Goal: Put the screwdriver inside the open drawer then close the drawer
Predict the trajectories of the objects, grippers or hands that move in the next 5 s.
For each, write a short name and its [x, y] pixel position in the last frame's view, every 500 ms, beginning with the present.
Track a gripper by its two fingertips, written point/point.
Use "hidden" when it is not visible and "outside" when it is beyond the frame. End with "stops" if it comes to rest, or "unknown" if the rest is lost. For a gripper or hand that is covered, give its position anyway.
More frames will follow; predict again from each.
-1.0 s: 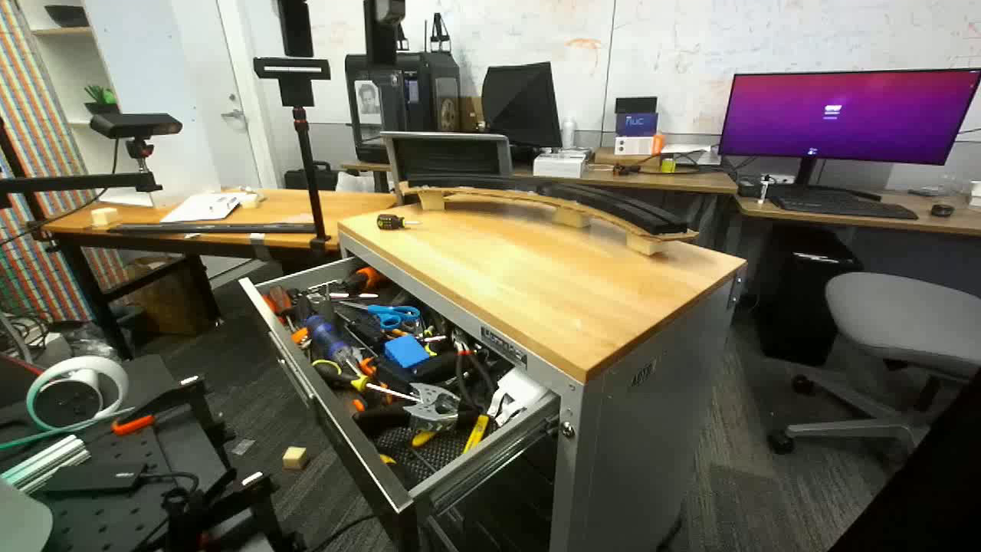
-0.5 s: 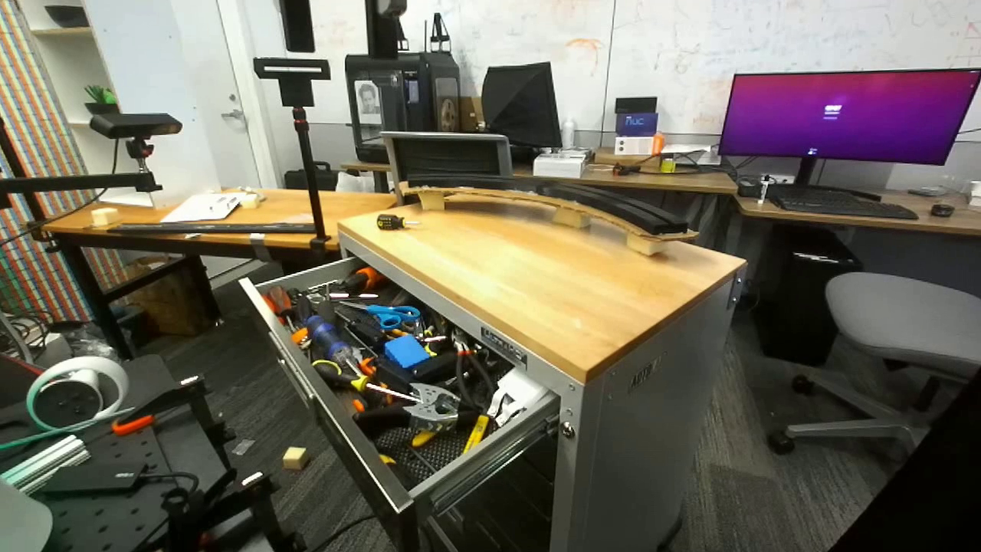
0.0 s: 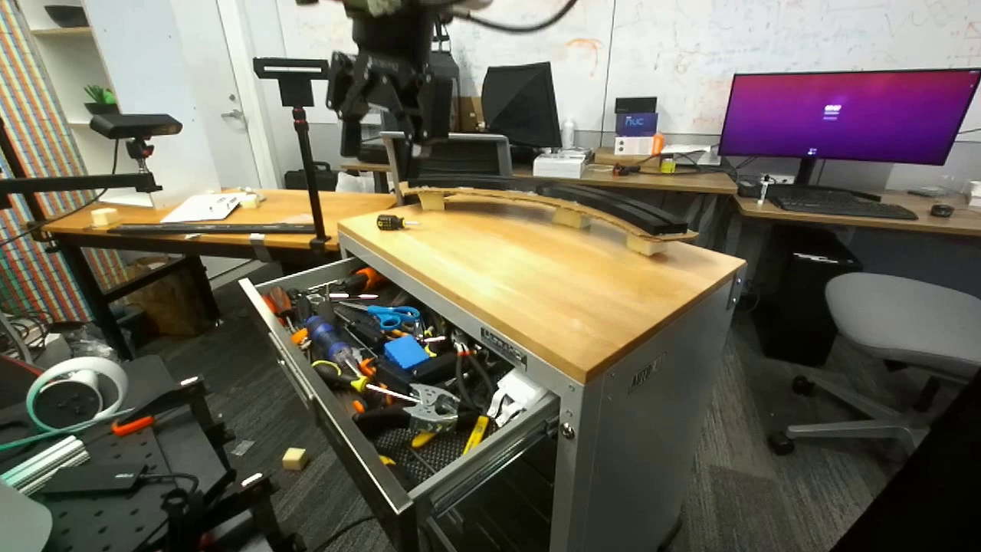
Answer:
stubby black screwdriver: [394, 222] [394, 222] [394, 222] [394, 222] [394, 222] [394, 222] [394, 222] [391, 224] [360, 237] [341, 271] [342, 296]
gripper: [409, 176]/[352, 156] [380, 227]/[337, 212] [360, 222]/[322, 209] [373, 221]/[337, 209] [379, 230]/[347, 216] [393, 221]/[371, 199] [402, 235]/[386, 215] [407, 232]/[401, 224] [372, 241]/[368, 238] [351, 264]/[344, 260] [315, 309]/[305, 296]

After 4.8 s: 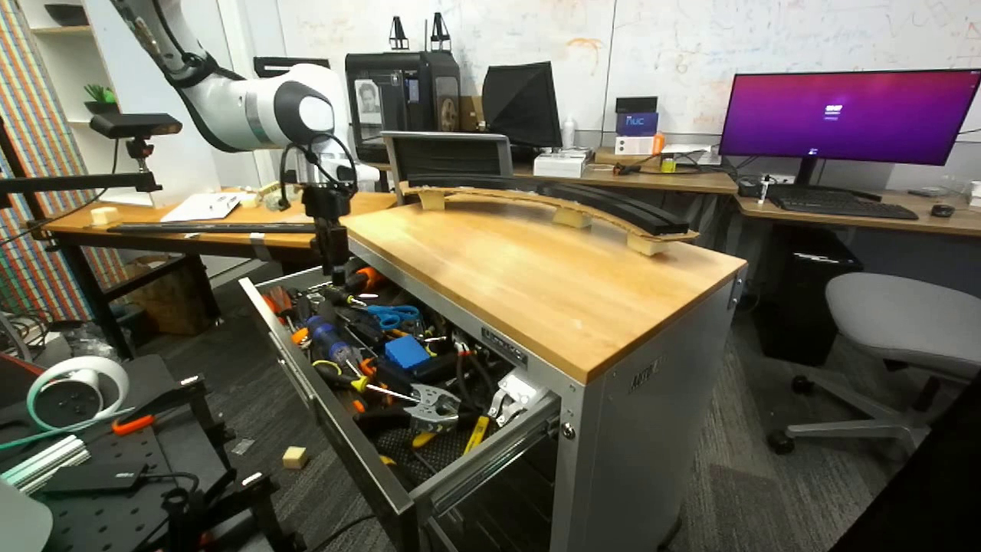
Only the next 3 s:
metal tool drawer: [391, 366] [391, 366] [391, 366] [426, 350] [460, 334] [487, 320] [491, 318]
gripper: [341, 284]/[331, 275] [265, 335]/[257, 317] [265, 357]/[260, 346] [301, 336]/[300, 336] [353, 321]/[352, 321] [385, 309]/[384, 309] [388, 299]/[382, 298]

